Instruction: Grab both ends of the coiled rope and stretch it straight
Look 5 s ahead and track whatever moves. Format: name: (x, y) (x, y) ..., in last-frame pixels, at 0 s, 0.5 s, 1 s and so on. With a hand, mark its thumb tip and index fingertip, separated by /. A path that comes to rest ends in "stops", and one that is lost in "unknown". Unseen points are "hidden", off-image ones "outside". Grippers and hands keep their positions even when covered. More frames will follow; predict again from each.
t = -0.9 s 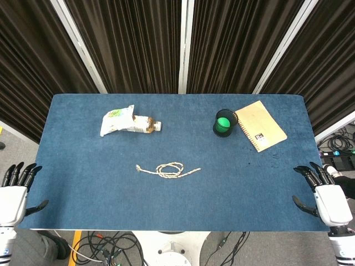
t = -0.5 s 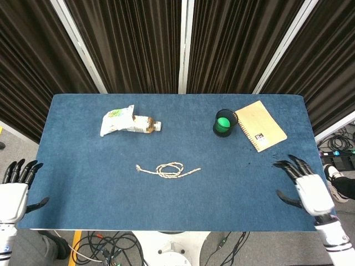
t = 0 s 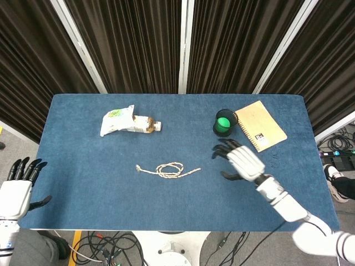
beige braided rope: (169, 171) (169, 171) (169, 171) (169, 171) (169, 170) (171, 169) (174, 169) (175, 169) (175, 169) (176, 169) (180, 165)
left robot hand: (51, 197)/(47, 163) (52, 196)/(48, 162) (52, 197)/(48, 163) (53, 197)/(49, 163) (62, 193)/(61, 161) (99, 181)/(104, 158) (139, 177)/(147, 163) (143, 174)/(148, 165) (146, 172)/(149, 167) (147, 172)/(150, 167) (131, 167)/(134, 162)
right robot hand: (221, 172)/(212, 158) (193, 172)/(186, 163) (195, 172)/(188, 167) (193, 171)/(190, 168) (195, 168)/(192, 165) (199, 165)/(197, 162) (202, 164)/(200, 160) (203, 164)/(201, 161) (203, 164)/(201, 161) (205, 165)/(203, 162) (225, 161)/(223, 157)

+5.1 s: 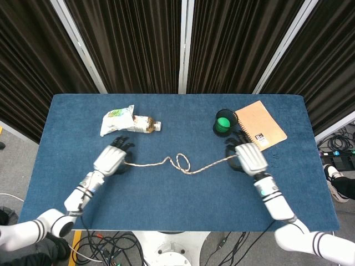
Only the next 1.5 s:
beige braided rope: (181, 165) (183, 165) (185, 170) (183, 173)
left robot hand: (128, 166)/(130, 161) (102, 166)/(103, 161) (97, 169)/(98, 164) (98, 170)/(99, 165)
right robot hand: (230, 160)/(228, 156) (262, 166)/(261, 162) (268, 173)/(267, 169) (263, 178)/(263, 174)

